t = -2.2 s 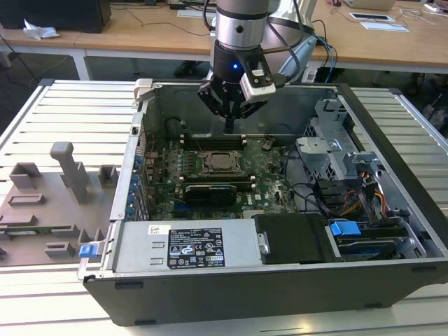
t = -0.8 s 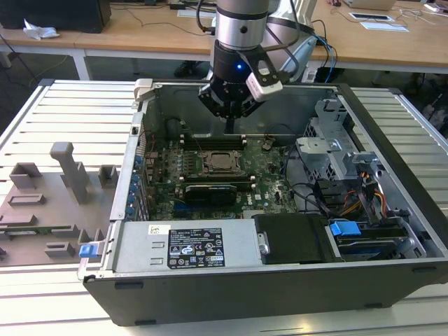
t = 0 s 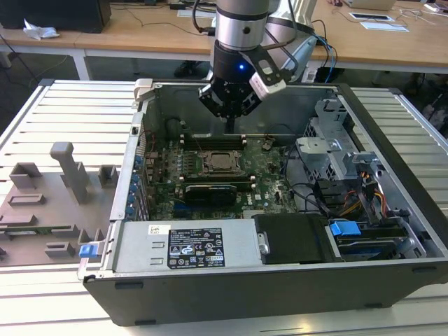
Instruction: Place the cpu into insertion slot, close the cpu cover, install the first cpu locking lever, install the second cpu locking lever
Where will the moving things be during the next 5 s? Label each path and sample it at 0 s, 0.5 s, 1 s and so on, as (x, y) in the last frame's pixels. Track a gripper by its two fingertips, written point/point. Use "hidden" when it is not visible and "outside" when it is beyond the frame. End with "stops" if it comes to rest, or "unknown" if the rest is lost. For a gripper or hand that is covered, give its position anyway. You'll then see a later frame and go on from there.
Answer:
first metal CPU locking lever: (197, 142) (197, 142) (197, 142) (197, 142) (197, 142) (197, 142) (198, 142) (199, 141) (204, 142) (209, 144) (215, 145)
gripper: (229, 131)/(229, 131) (228, 131)/(228, 131) (209, 131)/(209, 131) (193, 131)/(193, 131) (187, 132)/(187, 132) (185, 134)/(185, 134) (185, 134)/(185, 134) (189, 133)/(188, 133) (195, 134)/(195, 134) (201, 134)/(201, 134) (206, 134)/(206, 134)

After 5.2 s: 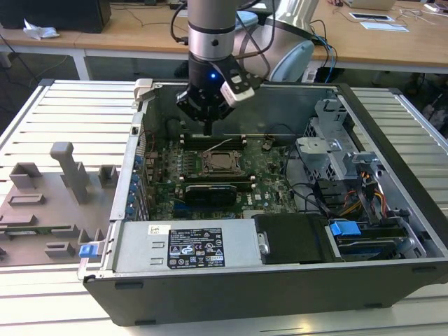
gripper: (208, 134)/(208, 134) (208, 135)/(208, 135) (208, 137)/(208, 137) (210, 141)/(210, 141) (212, 143)/(212, 143) (216, 145)/(215, 145) (220, 147)/(220, 147) (223, 148)/(223, 148) stops

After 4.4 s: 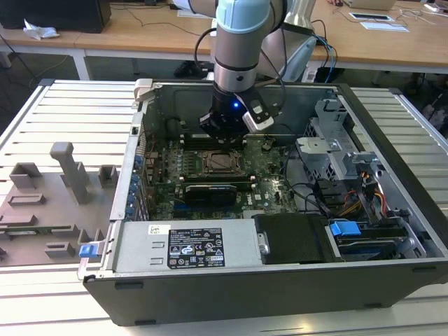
gripper: (226, 150)/(226, 150) (226, 150)/(226, 150) (226, 151)/(226, 151) (227, 151)/(227, 151) (228, 150)/(228, 150) (229, 158)/(228, 158) (229, 162)/(229, 162) (230, 159)/(229, 159) (230, 153)/(230, 153) (231, 147)/(231, 147) (232, 140)/(232, 140)

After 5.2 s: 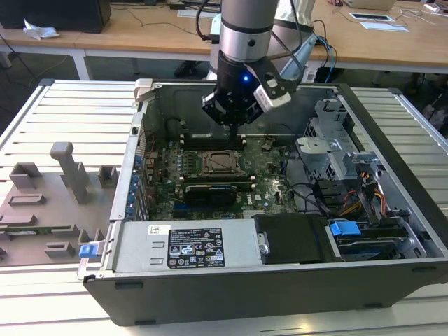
gripper: (232, 138)/(232, 138) (233, 133)/(232, 133) (233, 129)/(233, 129) (233, 129)/(233, 129) (233, 129)/(233, 129) (233, 129)/(233, 129) (234, 133)/(233, 133) (235, 142)/(234, 142) (235, 145)/(234, 145) stops

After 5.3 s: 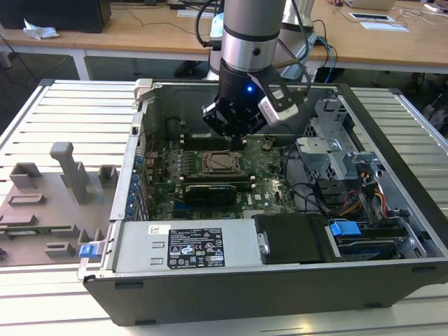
gripper: (234, 149)/(234, 149) (234, 150)/(234, 151) (234, 152)/(234, 152) (234, 154)/(233, 154) (233, 156)/(233, 156) (233, 157)/(233, 157) (233, 160)/(232, 160) (232, 162)/(232, 162) (232, 161)/(232, 161) (231, 164)/(231, 164) (231, 167)/(231, 167)

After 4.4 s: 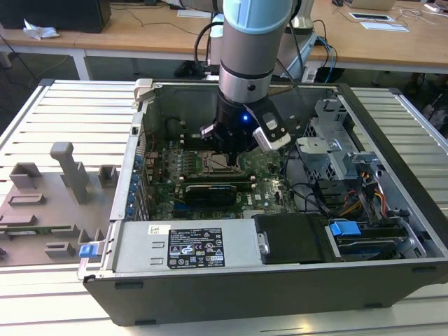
gripper: (231, 163)/(231, 163) (231, 166)/(231, 166) (227, 167)/(227, 167) (222, 170)/(221, 170) (216, 173)/(215, 173) (210, 175)/(210, 175) (205, 176)/(205, 176) (202, 175)/(201, 175) (201, 173)/(200, 173) (200, 169)/(200, 169) (200, 168)/(200, 168)

